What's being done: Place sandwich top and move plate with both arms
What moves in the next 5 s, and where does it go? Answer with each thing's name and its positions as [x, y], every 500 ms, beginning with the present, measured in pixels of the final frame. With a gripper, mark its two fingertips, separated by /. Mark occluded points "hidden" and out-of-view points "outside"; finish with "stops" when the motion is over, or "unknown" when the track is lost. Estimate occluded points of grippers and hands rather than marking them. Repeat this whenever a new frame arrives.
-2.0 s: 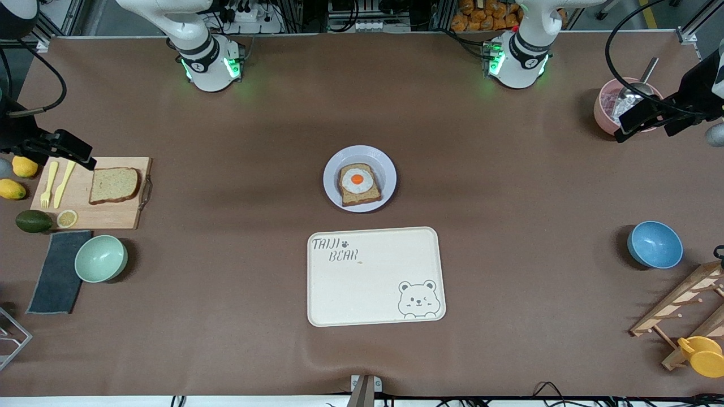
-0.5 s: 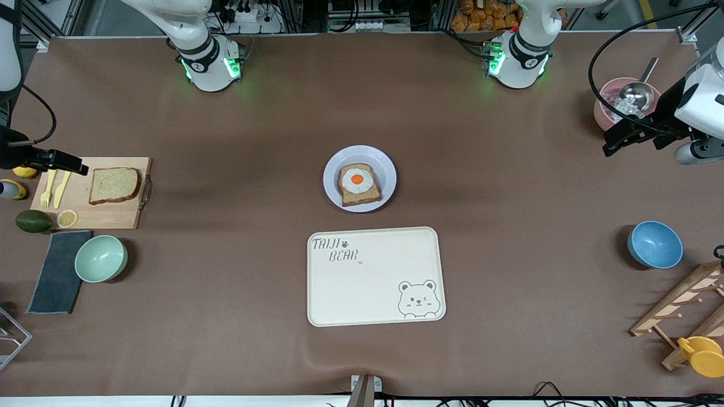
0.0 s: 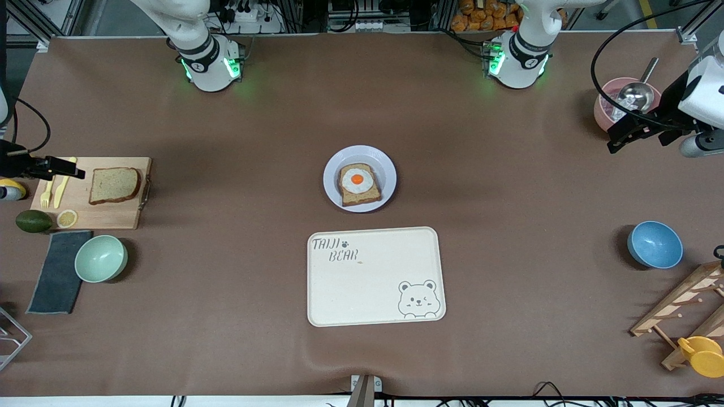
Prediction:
plain bread slice: [114, 185] [114, 185] [114, 185] [114, 185] [114, 185] [114, 185] [114, 185] [115, 187] [119, 190] [144, 195] [168, 201]
robot's left gripper: [612, 150]/[658, 142] [613, 151]/[659, 144] [611, 152]/[657, 144] [610, 152]/[656, 145] [611, 154]/[658, 147] [612, 157]/[658, 150] [609, 163]/[655, 156] [608, 164]/[653, 157] [607, 164]/[653, 157] [605, 164]/[650, 158] [600, 164]/[645, 158]
robot's right gripper: [53, 177]/[83, 175] [59, 191]/[84, 185] [75, 195]/[92, 190] [80, 193]/[95, 188] [83, 192]/[97, 187] [89, 192]/[100, 188] [94, 191]/[98, 189] [95, 192]/[97, 191] [95, 193]/[96, 192] [109, 193]/[110, 192] [137, 203]/[139, 202]

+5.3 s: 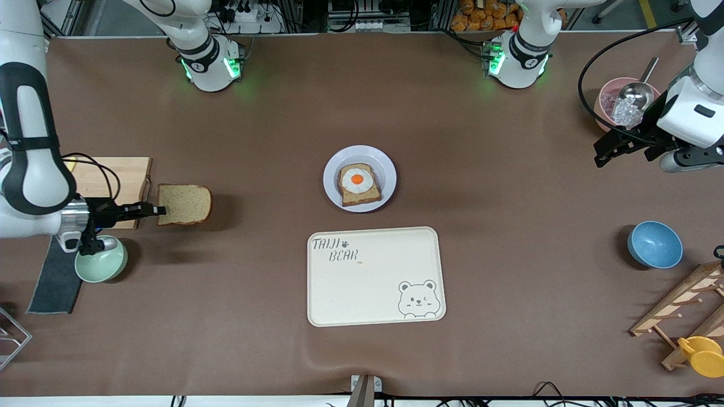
plain bread slice: [184, 205] [218, 209] [260, 199] [296, 188] [333, 181] [350, 176] [356, 174] [360, 174] stops
robot's left gripper: [599, 164]/[644, 158] [595, 163]/[640, 158] [592, 165]/[637, 160] [589, 170]/[633, 165] [587, 175]/[632, 170] [584, 185]/[628, 180] [575, 196]/[618, 192] [541, 210]/[577, 207] [506, 215]/[534, 210] [467, 205]/[491, 200] [456, 197]/[472, 190]
robot's right gripper: [164, 211]/[166, 210] [197, 213]/[199, 213] [239, 201]/[241, 201] [272, 188]/[273, 188] [315, 182]/[317, 182] [332, 178]/[334, 177] [337, 175]/[339, 175] [337, 176]/[339, 175] [338, 175]/[347, 175] [331, 180]/[343, 181] [312, 193]/[323, 194]

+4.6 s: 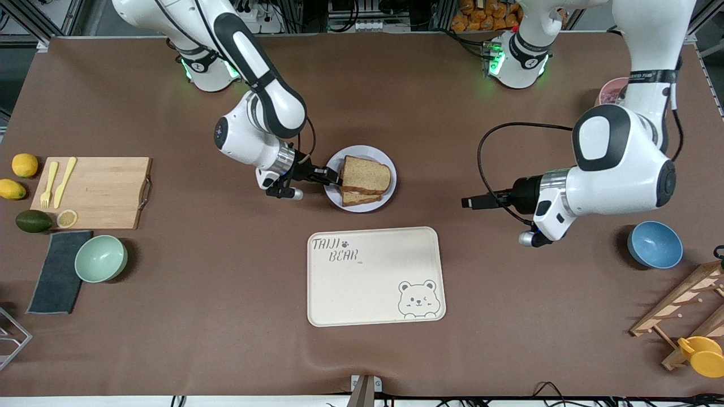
robot's left gripper: [464, 203]/[488, 198] [455, 197]/[471, 190] [444, 197]/[452, 195] [430, 193]/[435, 195] [418, 185]/[421, 190] [406, 181]/[409, 186] [396, 182]/[399, 186] [394, 182]/[397, 186] stops
robot's right gripper: [330, 182]/[341, 182] [308, 194]/[319, 195] [262, 204]/[274, 206] [191, 210]/[208, 208] [115, 213]/[147, 207] [62, 184]/[105, 175] [36, 168]/[87, 159] stops

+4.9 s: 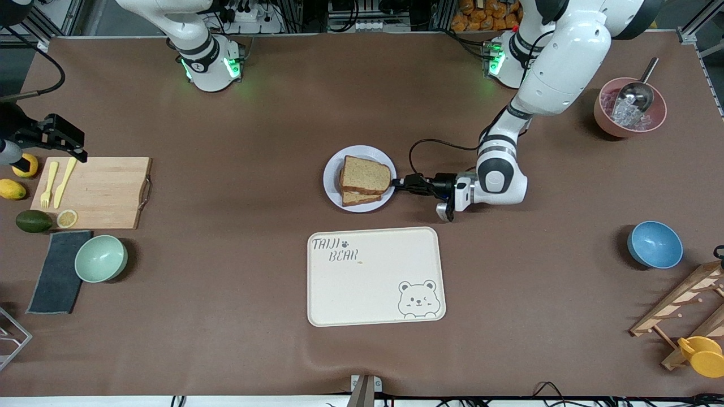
plain bread slice: [365, 175] [365, 175] [364, 176] [360, 178] [356, 180] [352, 179] [353, 182] [363, 193] [376, 200] [387, 222] [381, 249]
round white plate: [360, 179] [360, 179] [358, 180] [355, 181] [352, 183] [347, 182] [346, 185] [355, 196] [370, 203] [379, 224] [377, 251]
bread slice with fried egg: [360, 184] [360, 184] [358, 185] [355, 187] [352, 189] [347, 189] [347, 192] [357, 205] [372, 212] [381, 234] [378, 261]
robot's left gripper: [392, 182]/[393, 184] [392, 183]/[393, 184] [391, 184]/[392, 184] [389, 184]/[389, 185] [385, 185]/[385, 185] [381, 184]/[381, 184] [383, 186]/[383, 187] [394, 195]/[394, 196] [410, 203]/[410, 203] [420, 224]/[420, 224] [415, 247]/[415, 248]

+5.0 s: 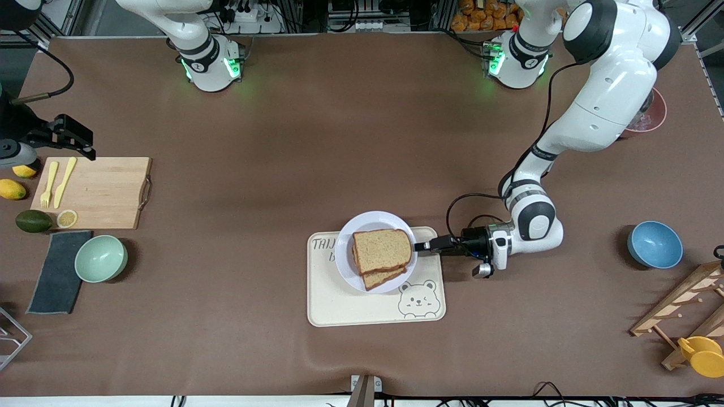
plain bread slice: [381, 250] [386, 269] [385, 277] [388, 280] stops
round white plate: [377, 252] [380, 271] [380, 278] stops
bread slice with fried egg: [378, 262] [382, 282] [382, 289] stops
robot's left gripper: [415, 248]/[415, 248] [419, 266]/[419, 267] [417, 275]/[417, 275] [419, 276]/[420, 278] [425, 279]/[427, 283] [426, 268]/[430, 272] [453, 254]/[470, 255] [502, 221]/[531, 223] [571, 178]/[613, 178] [611, 167]/[657, 163] [641, 150]/[689, 143]

